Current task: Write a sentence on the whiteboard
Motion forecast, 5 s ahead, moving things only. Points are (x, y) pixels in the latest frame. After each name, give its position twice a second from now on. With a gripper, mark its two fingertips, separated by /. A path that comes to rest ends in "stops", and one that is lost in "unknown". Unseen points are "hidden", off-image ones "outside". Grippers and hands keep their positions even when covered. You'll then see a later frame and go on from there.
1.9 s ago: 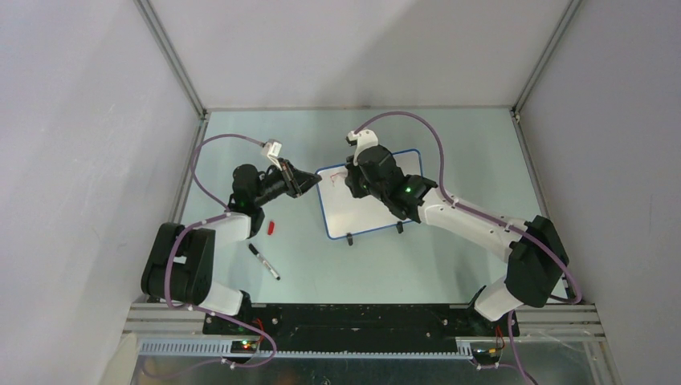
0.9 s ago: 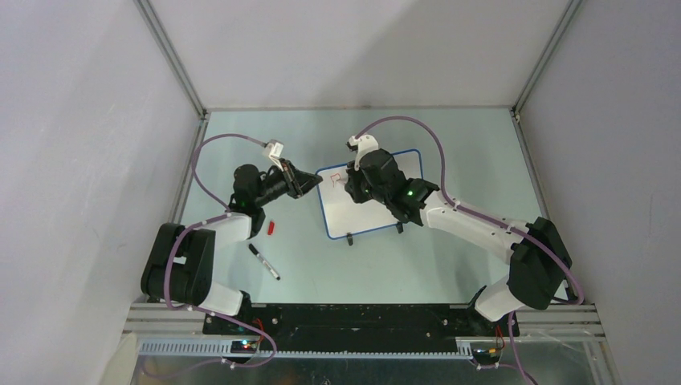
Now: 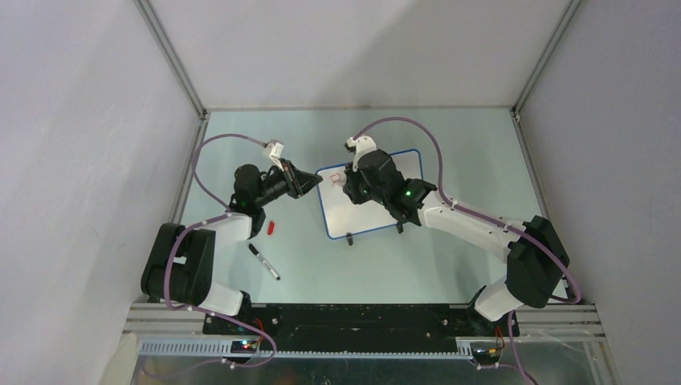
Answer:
red whiteboard marker: (347, 185) (351, 183) (354, 184) (352, 188) (348, 192) (346, 192) (345, 189) (347, 186) (352, 181) (363, 177) (361, 179)
robot's right gripper: (347, 187)/(349, 187) (350, 186)/(352, 185) (353, 187)/(355, 187) (351, 191)/(353, 190) (347, 194)/(349, 193) (345, 194)/(347, 193) (344, 190)/(346, 189) (346, 189)/(347, 188) (351, 183)/(353, 182) (361, 179)/(363, 178) (358, 182)/(360, 182)

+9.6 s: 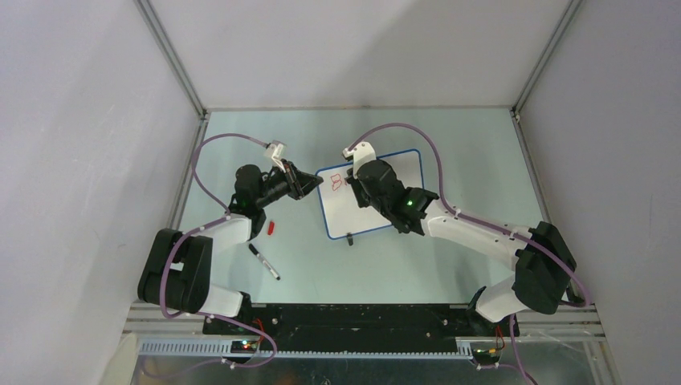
red whiteboard marker: (354, 182) (354, 181) (354, 181) (356, 180) (367, 180) (372, 177) stops
robot's right gripper: (356, 185)/(358, 184) (356, 185)/(358, 184) (357, 185)/(359, 184) (359, 184)/(360, 183) (367, 181)/(369, 180) (370, 178)/(371, 177) stops

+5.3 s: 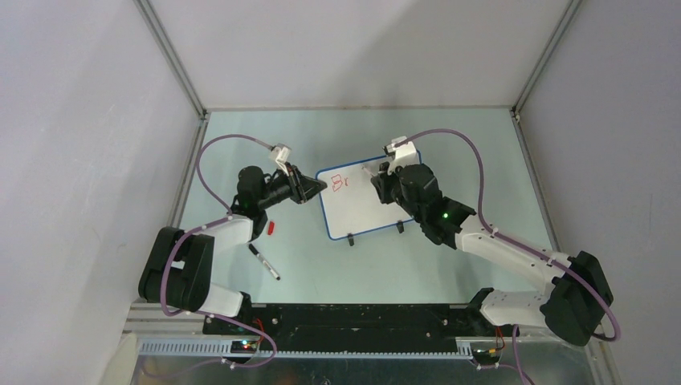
red whiteboard marker: (377, 179) (370, 181) (366, 181) stops

